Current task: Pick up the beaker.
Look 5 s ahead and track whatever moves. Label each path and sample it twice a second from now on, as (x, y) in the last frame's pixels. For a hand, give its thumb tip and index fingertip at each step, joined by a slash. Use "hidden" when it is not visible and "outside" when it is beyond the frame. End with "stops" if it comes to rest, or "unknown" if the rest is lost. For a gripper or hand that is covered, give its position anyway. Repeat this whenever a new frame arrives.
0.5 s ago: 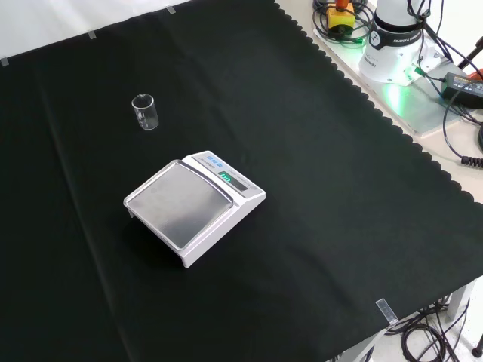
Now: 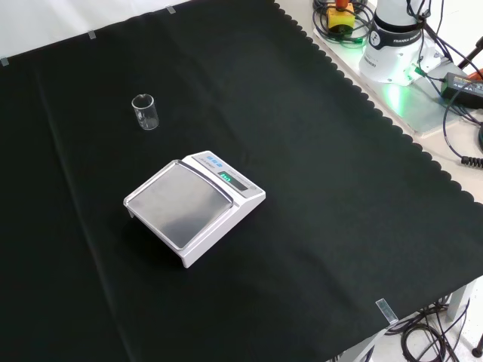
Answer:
five-fingered robot hand: outside outside outside (184, 31)/(123, 10) (172, 48)/(114, 30) (159, 70)/(105, 55) (153, 86)/(103, 70) (148, 99)/(101, 81) (145, 108)/(101, 90) (149, 112)/(107, 97) (158, 120)/(117, 107)

